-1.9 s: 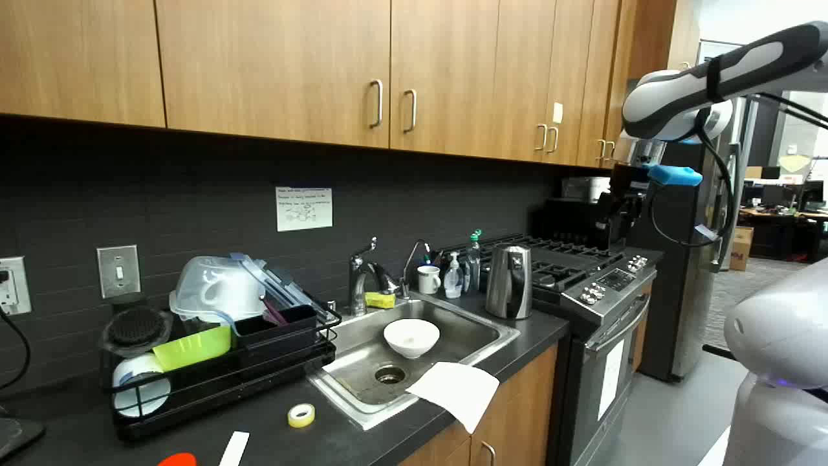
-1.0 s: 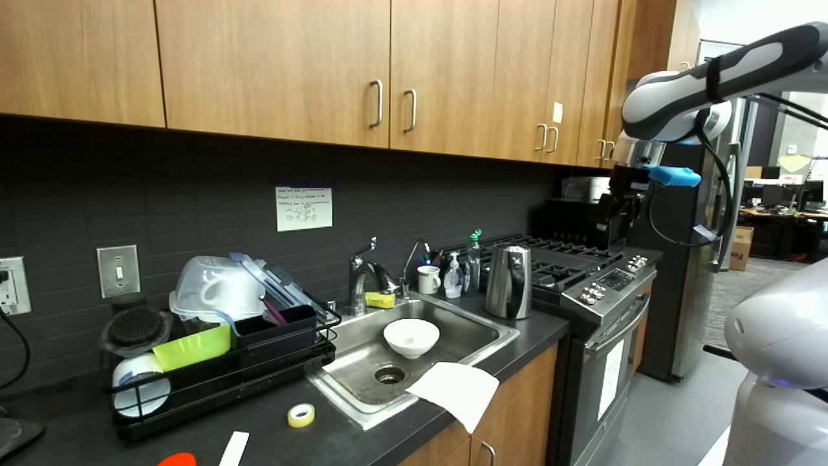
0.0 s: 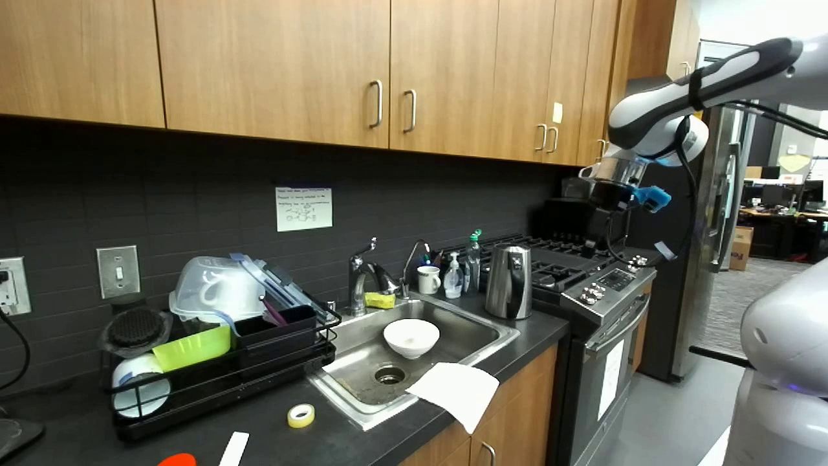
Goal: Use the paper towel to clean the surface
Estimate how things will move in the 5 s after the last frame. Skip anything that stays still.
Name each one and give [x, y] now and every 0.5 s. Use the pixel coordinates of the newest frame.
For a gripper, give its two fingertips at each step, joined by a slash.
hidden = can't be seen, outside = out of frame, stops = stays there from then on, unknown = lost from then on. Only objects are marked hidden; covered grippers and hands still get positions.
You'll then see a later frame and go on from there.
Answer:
gripper: [588, 256]/[587, 257] [544, 277]/[538, 270] [511, 302]/[499, 293] [505, 320]/[490, 312] [502, 347]/[482, 344] [502, 353]/[478, 361] [493, 353]/[468, 364] [491, 349]/[469, 363] [490, 356]/[468, 371] [481, 366]/[459, 383] [484, 376]/[462, 393]

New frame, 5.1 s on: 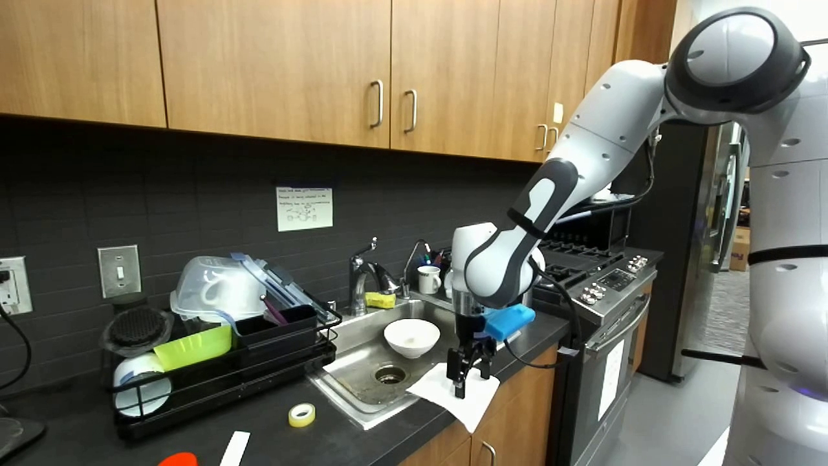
white paper towel: [457, 391] [457, 390] [457, 384] [461, 382] [471, 375] [484, 368] [498, 363] [508, 360] [529, 368] [529, 358] [521, 336]
gripper: [484, 377]/[462, 394] [484, 379]/[463, 395] [475, 381]/[467, 387] [473, 382]/[472, 382] [483, 375]/[482, 376] [497, 369]/[496, 369] [510, 364]/[509, 365] [519, 365]/[518, 365] [544, 368]/[544, 369] [545, 359]/[544, 360] [536, 340]/[536, 340]

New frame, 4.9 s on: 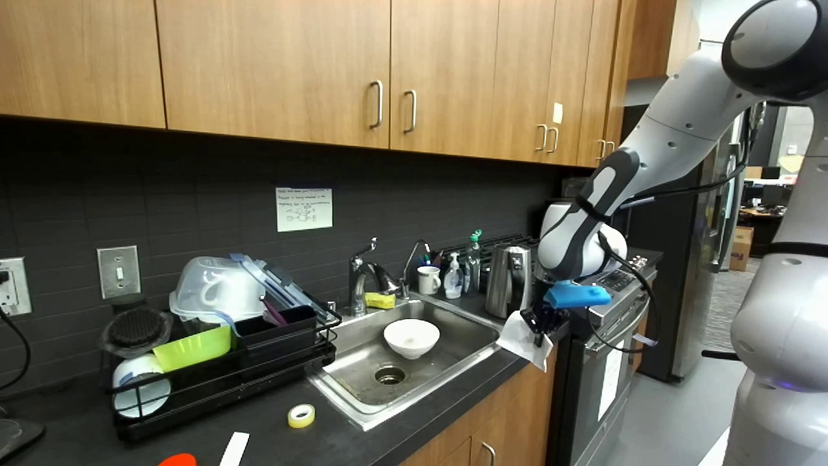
white paper towel: [525, 339] [511, 329] [506, 330] [499, 338] [495, 341] [490, 346] [484, 348] [478, 350] [473, 353] [465, 359] [454, 367]
gripper: [540, 344]/[539, 344] [525, 332]/[524, 333] [519, 334]/[519, 334] [513, 342]/[513, 342] [508, 345]/[507, 345] [504, 351]/[504, 351] [499, 355]/[499, 355] [491, 356]/[491, 356] [487, 358]/[487, 358] [480, 364]/[480, 364] [469, 371]/[469, 372]

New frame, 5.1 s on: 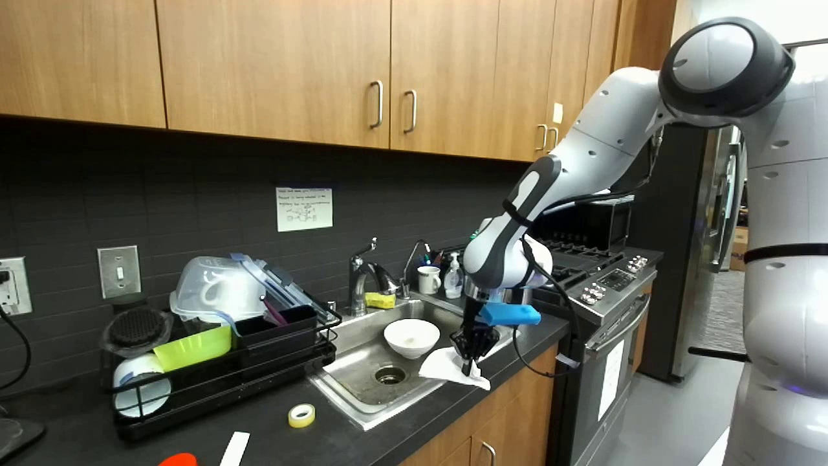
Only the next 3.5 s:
white paper towel: [453, 368] [451, 370] [471, 360] [482, 354] [492, 348] [489, 345] [481, 353] [481, 359]
gripper: [468, 373]/[467, 373] [465, 375]/[465, 375] [485, 366]/[484, 366] [511, 359]/[510, 359] [515, 354]/[514, 354] [503, 347]/[503, 347] [496, 357]/[495, 357] [496, 360]/[496, 360]

